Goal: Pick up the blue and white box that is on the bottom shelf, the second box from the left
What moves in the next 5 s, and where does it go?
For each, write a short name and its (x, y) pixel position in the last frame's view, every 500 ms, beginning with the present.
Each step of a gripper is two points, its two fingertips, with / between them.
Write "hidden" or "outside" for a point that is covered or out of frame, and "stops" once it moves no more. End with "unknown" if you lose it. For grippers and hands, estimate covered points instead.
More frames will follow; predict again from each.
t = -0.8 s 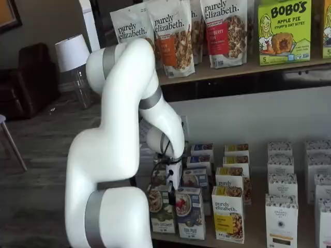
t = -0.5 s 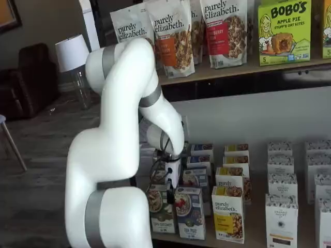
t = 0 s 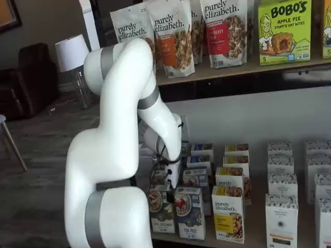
gripper: (171, 200)/(175, 183) (172, 202)/(176, 185) (173, 200)/(178, 183) (177, 199)/(181, 182) (180, 199)/(184, 182) (183, 198)/(187, 181) (185, 199)/(189, 183) (185, 202)/(189, 186) (185, 206)/(189, 190) (184, 207)/(187, 193) (183, 207)/(186, 195)

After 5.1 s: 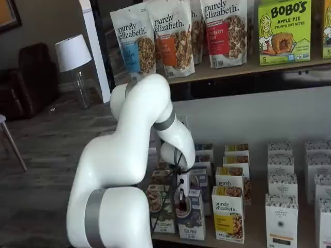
blue and white Flax Plus box: (190, 214) (190, 214) (190, 214) (190, 216) (187, 219) (182, 223) (179, 226) (179, 226) (178, 225) (172, 219) (168, 211)
gripper: (183, 207)/(186, 195) (184, 206)/(187, 195) (184, 205)/(186, 197) (185, 206)/(187, 198) (181, 210)/(183, 202) (176, 214)/(178, 206) (173, 216)/(176, 208) (171, 217)/(174, 208) (170, 215)/(173, 206) (166, 208)/(169, 199) (159, 202)/(162, 193)

